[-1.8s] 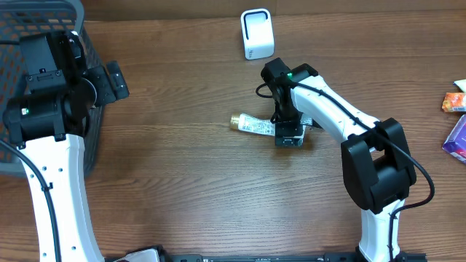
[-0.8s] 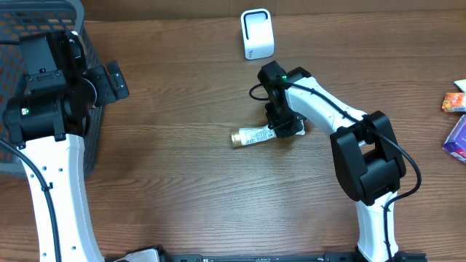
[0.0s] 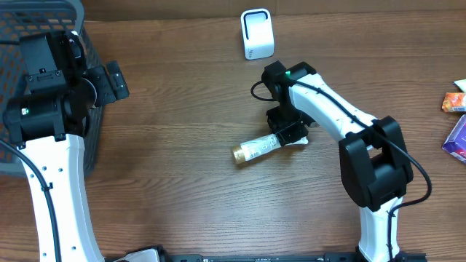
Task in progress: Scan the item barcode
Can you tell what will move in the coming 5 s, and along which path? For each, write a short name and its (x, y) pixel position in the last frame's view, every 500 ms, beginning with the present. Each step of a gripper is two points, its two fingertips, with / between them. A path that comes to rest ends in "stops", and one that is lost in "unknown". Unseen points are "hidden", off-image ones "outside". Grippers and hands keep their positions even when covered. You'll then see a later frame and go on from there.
white tube with gold cap: (271, 144) (258, 141) (251, 119) (245, 73) (242, 25) (261, 17) (259, 14) (264, 21) (300, 39) (403, 88) (430, 115)
robot's right gripper: (280, 140)/(282, 144) (267, 146)/(269, 150) (263, 119)/(266, 123) (254, 48)/(257, 50) (260, 2)/(261, 3) outside/(279, 1) (275, 0)/(275, 3) outside/(269, 1) (309, 12)/(311, 14) (429, 73)/(432, 76) (456, 102)/outside

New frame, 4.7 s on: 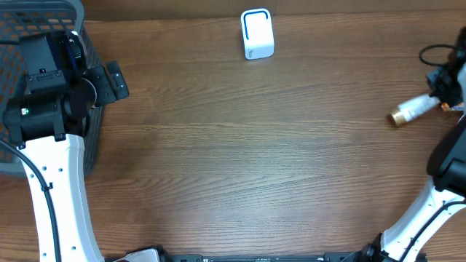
white tube with gold cap: (420, 106) (435, 119) stops
small orange packet: (455, 102) (449, 94) stops
robot's left gripper: (73, 92)/(117, 78) (73, 92)/(117, 78) (73, 92)/(117, 78) (73, 92)/(117, 78) (70, 83)/(114, 69) (24, 13)/(81, 5) outside/(47, 83) outside/(75, 214) outside/(82, 215) outside/(65, 243) (50, 170)/(113, 154)
robot's right gripper: (443, 94)/(445, 97) (455, 103)/outside outside (454, 96)/(454, 96) outside outside outside (460, 209)/outside (430, 257)/outside (461, 256)/outside (378, 133)/(433, 118)

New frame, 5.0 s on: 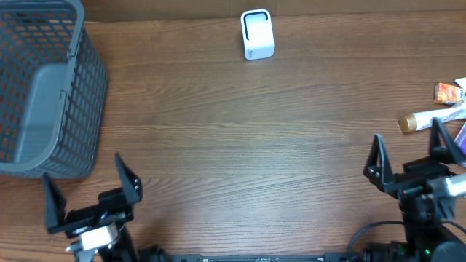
robot's left gripper: (50, 170)/(113, 154) (79, 155)/(129, 145) (100, 149)/(144, 142) (121, 153)/(159, 149) (124, 156)/(161, 152) (124, 156)/(161, 152) (124, 156)/(161, 152) (133, 154)/(170, 152) (137, 153)/(174, 153) stops
robot's right gripper: (378, 133)/(433, 118) (361, 133)/(406, 122) (349, 140)/(387, 135) (346, 148)/(381, 147) (343, 155)/(377, 155) (329, 158)/(364, 149) stops

